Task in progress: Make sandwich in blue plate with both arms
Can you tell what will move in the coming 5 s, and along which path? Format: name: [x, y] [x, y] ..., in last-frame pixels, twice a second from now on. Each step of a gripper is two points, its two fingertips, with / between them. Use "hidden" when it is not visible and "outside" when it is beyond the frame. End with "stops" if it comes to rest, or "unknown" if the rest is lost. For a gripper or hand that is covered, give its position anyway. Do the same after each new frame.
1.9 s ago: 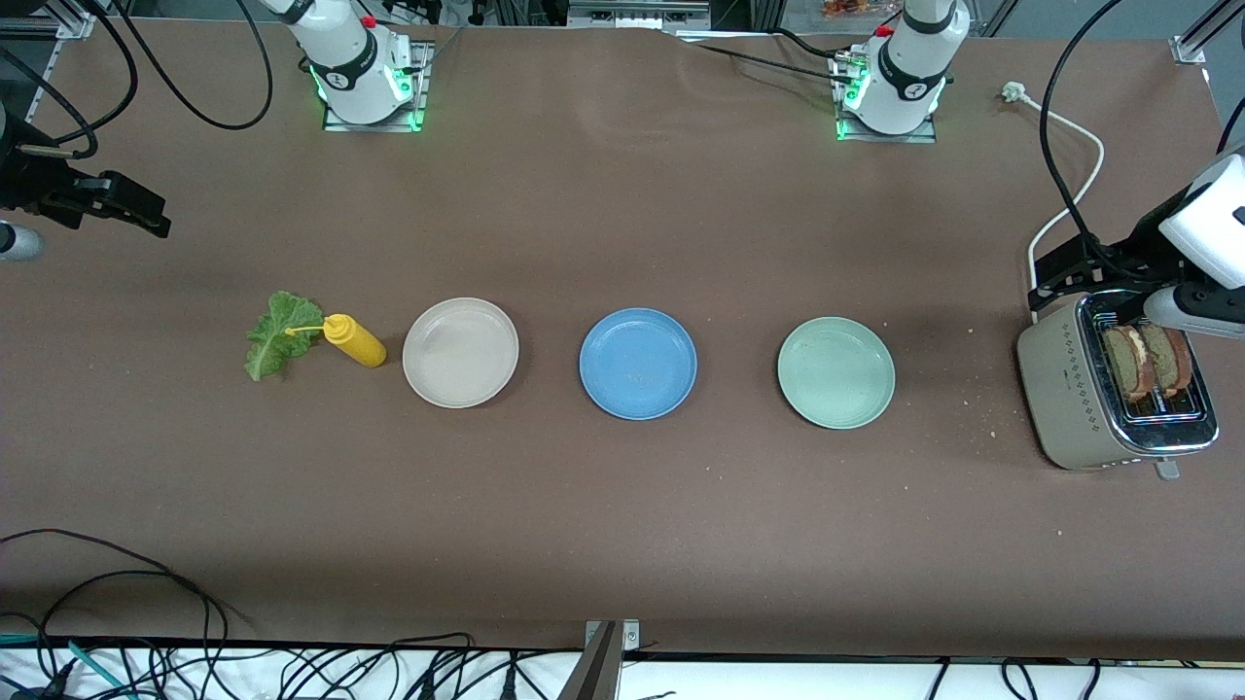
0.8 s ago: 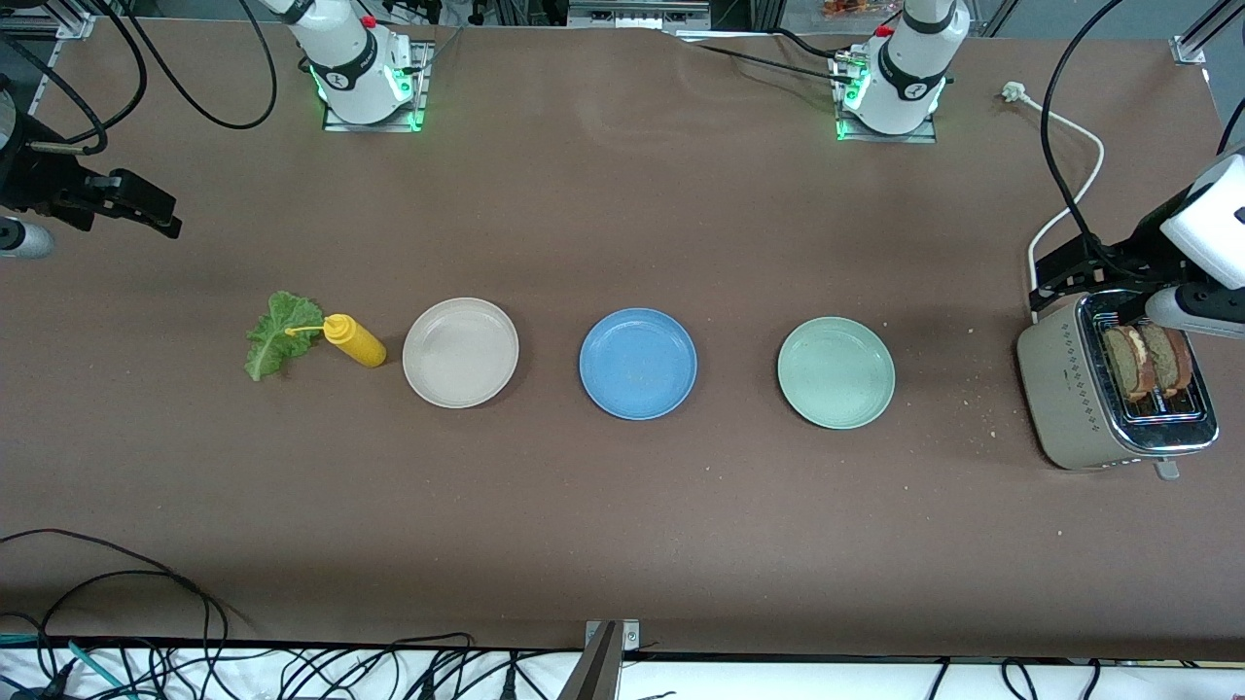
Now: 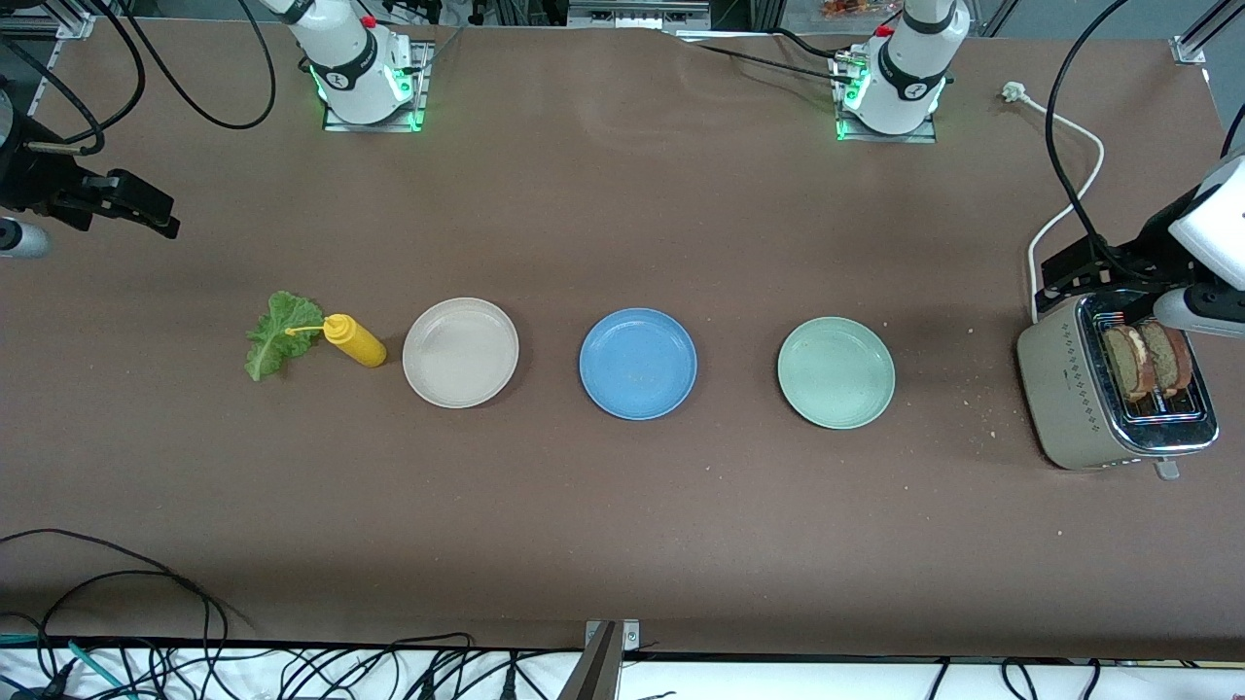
robot's left gripper: [1041, 303]/[1122, 316] [1052, 306]/[1133, 317] [1046, 309]/[1125, 320] [1045, 309]/[1123, 319] [1041, 305]/[1117, 314] [1048, 306]/[1124, 314] [1119, 328]/[1191, 324] [1131, 379]/[1197, 371] [1113, 389]/[1168, 383] [1124, 385]/[1176, 377] [1109, 382]/[1158, 375]

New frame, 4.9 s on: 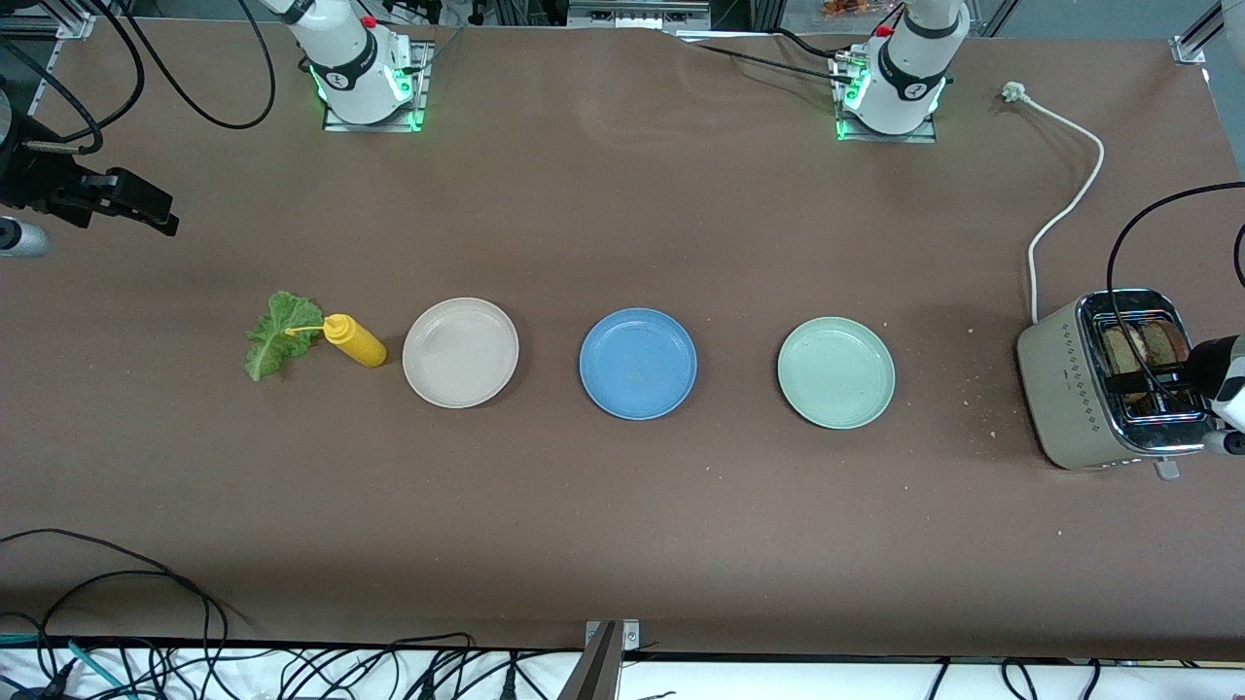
bread slice: [1126, 362] [1126, 362] [1133, 366] [1074, 346] [999, 320] [843, 331] [688, 360] [637, 367] [619, 364] [622, 364] [631, 367]
robot's left gripper: [1110, 384]/[1159, 376] [1123, 361]/[1146, 358] [1133, 364]/[1142, 363] [1163, 328]/[1170, 328] [1063, 296]/[1069, 295] [870, 308]/[875, 307] [688, 338]/[692, 337] [634, 353]/[637, 351] [624, 345]/[628, 344] [626, 348]/[631, 345] [628, 360]/[652, 346]

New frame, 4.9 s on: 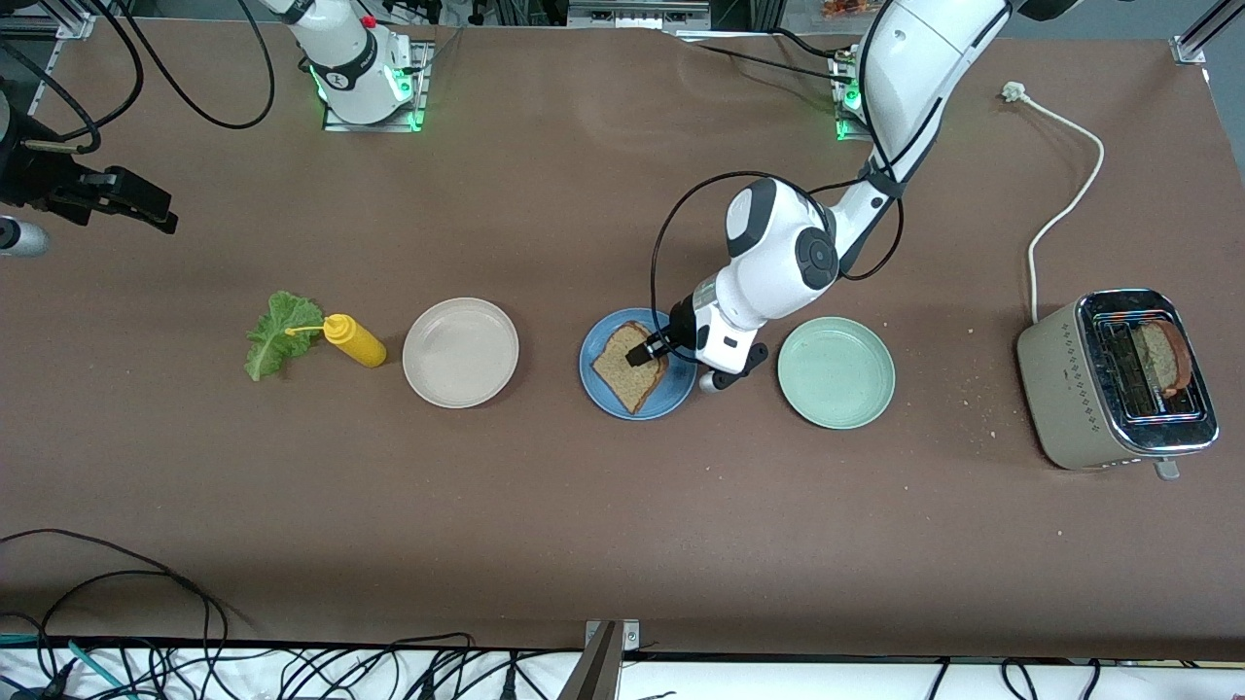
robot's left gripper: [628, 359]/[649, 347] [637, 352]/[678, 334] [655, 341]/[699, 326] [734, 344]/[787, 328] [848, 345]/[910, 329] [939, 360]/[1009, 347] [985, 355]/[1057, 348] [998, 353]/[1069, 350] [1038, 341]/[1111, 340] stops
robot's right gripper: [90, 218]/[170, 226] [90, 218]/[170, 226] [90, 218]/[170, 226] [90, 218]/[170, 225] [90, 218]/[170, 225] [93, 220]/[172, 228] [82, 210]/[160, 219] [79, 204]/[158, 213] [106, 217]/[181, 225] [118, 272]/[179, 284] [173, 308]/[226, 320]

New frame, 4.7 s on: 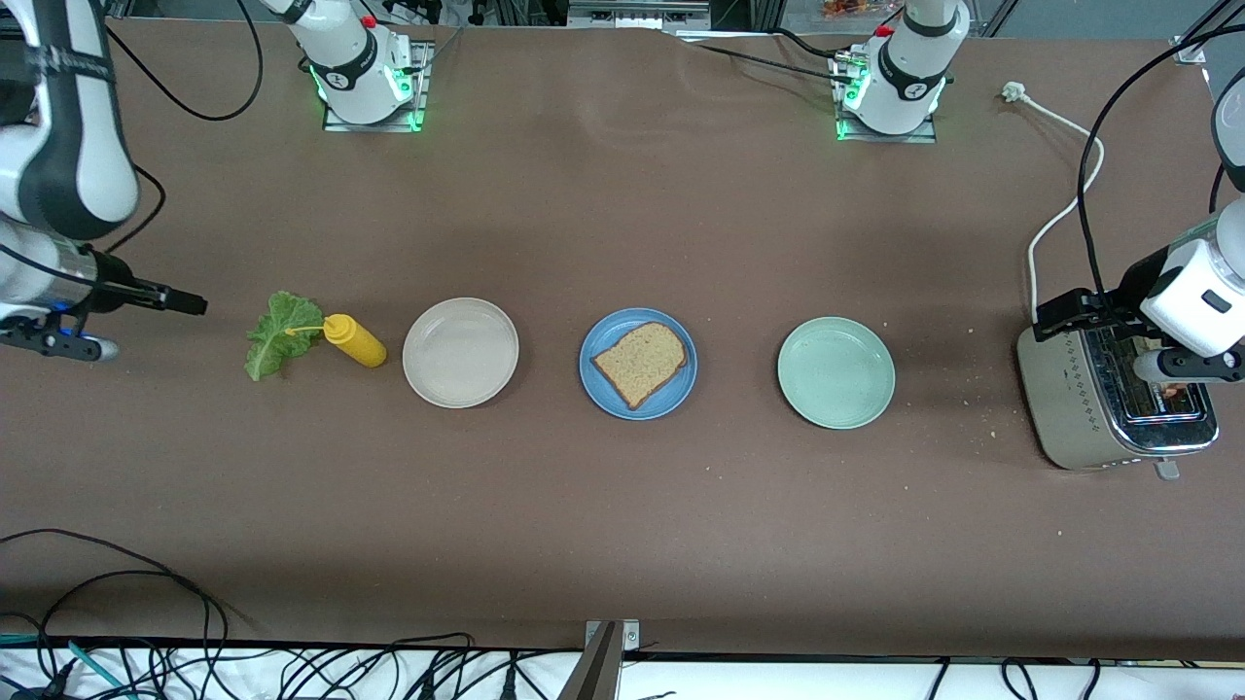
green lettuce leaf: [282, 332] [282, 332] [282, 332] [281, 332] [276, 331] [272, 331] [242, 324] [208, 297] [272, 279] [391, 288] [522, 313]
robot's right gripper: [143, 294]/[200, 307] [187, 322]/[238, 334] [209, 340]/[258, 352] [217, 343]/[265, 355] [237, 347]/[261, 353] [247, 352]/[249, 352] [222, 354]/[223, 354] [172, 328]/[174, 328] [225, 308]/[228, 308] [350, 309]/[352, 309] [497, 332]/[499, 333]

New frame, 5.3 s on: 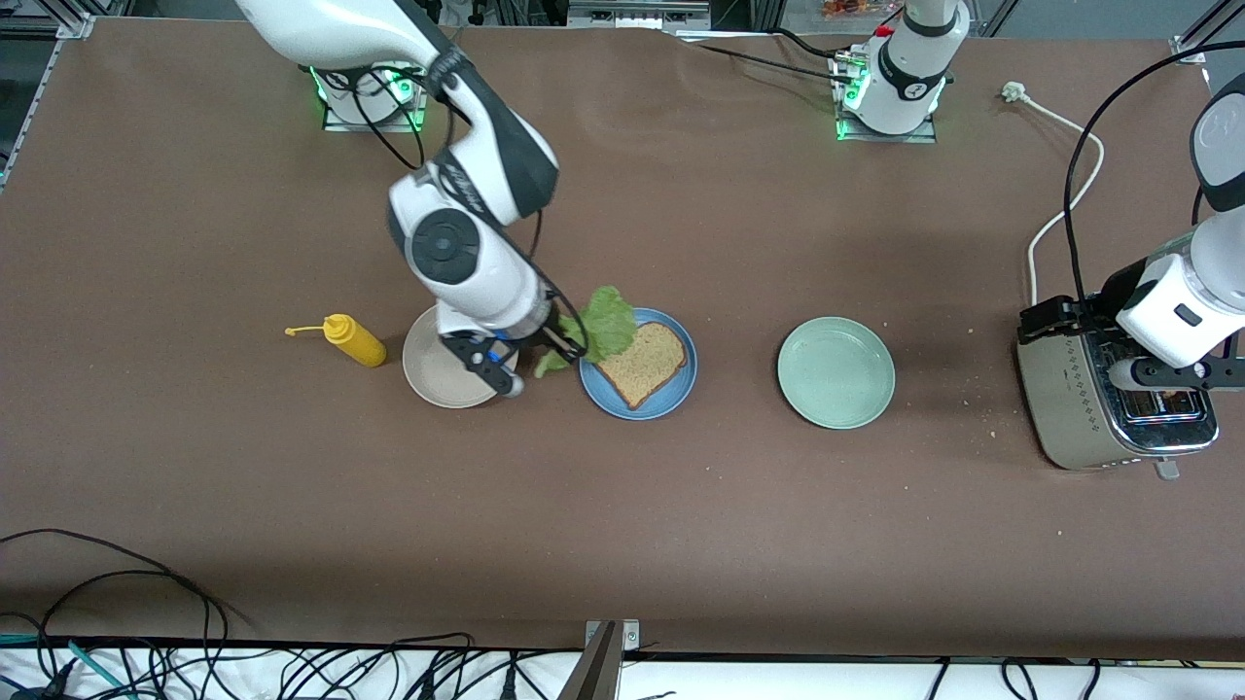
green lettuce leaf: [593, 329] [652, 349] stops
robot's left gripper: [1023, 335]/[1095, 336] [1022, 335]/[1094, 336] [1022, 335]/[1094, 336] [1036, 336]/[1108, 336] [1100, 335]/[1174, 328] [1170, 336]/[1238, 326] [1189, 356]/outside [1156, 362]/[1217, 350] [1141, 357]/[1188, 348] [1156, 351]/[1165, 349] [1158, 351]/[1165, 350]
robot's right gripper: [559, 344]/[560, 346] [625, 356]/[626, 358] [598, 358]/[620, 380] [487, 339]/[538, 368] [318, 323]/[385, 333] [177, 297]/[244, 290] [156, 305]/[211, 285] [189, 330]/[221, 292] [261, 351]/[276, 304] [318, 358]/[322, 307] [341, 366]/[344, 315]

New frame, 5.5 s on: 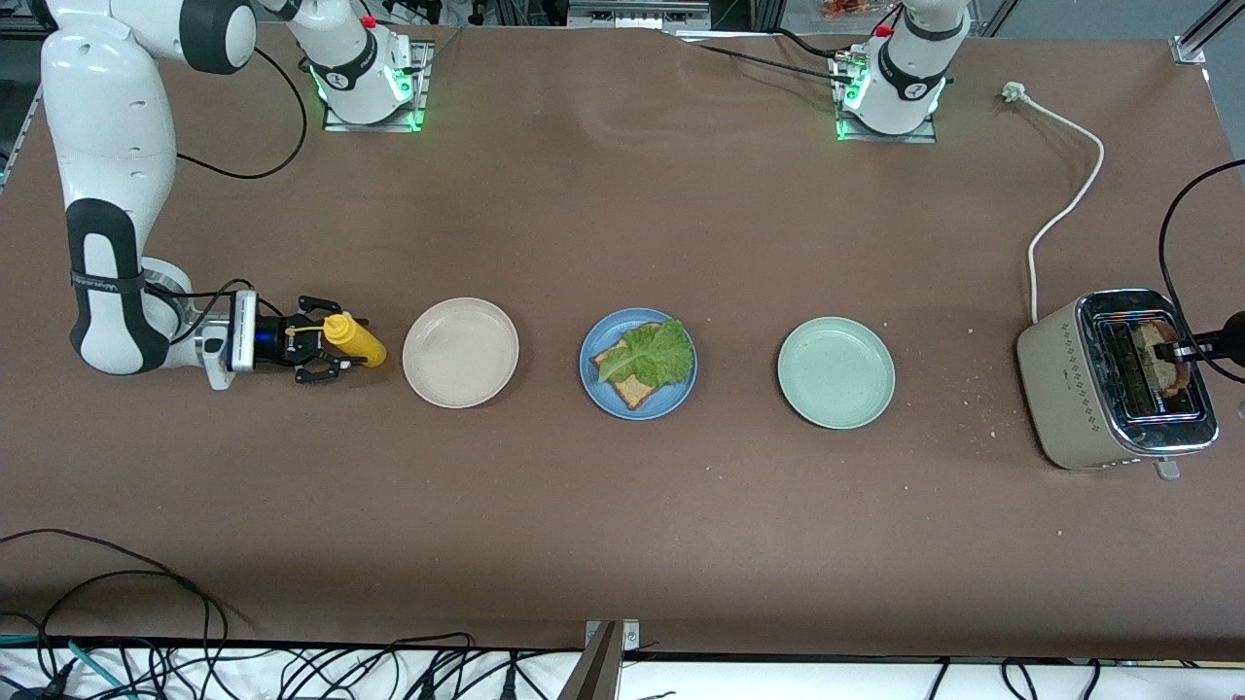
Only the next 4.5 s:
bread slice: [1163, 358] [1166, 359] [1174, 358] [1190, 343] [1204, 323] [1196, 304] [1163, 299] [1120, 301] [1024, 309] [947, 315]
yellow mustard bottle: [352, 340] [348, 348] [353, 364] [409, 364] [483, 346] [519, 318] [532, 315] [520, 321] [501, 335] [486, 346]
robot's left gripper: [1159, 351]/[1164, 350] [1159, 351]/[1165, 350] [1184, 348]/[1190, 347] [1210, 327]/[1217, 327] [1231, 299]/[1238, 298] [1222, 276]/[1229, 276] [1191, 273]/[1198, 273] [1153, 274]/[1160, 274] [1062, 277]/[1067, 276] [938, 296]/[943, 295]
robot's right gripper: [367, 357]/[367, 322] [365, 355]/[364, 337] [367, 366]/[367, 357] [411, 364]/[412, 359] [478, 346]/[480, 341] [524, 323]/[525, 318] [531, 323]/[531, 318] [520, 329]/[520, 324] [501, 341]/[502, 336] [460, 358]/[460, 353]

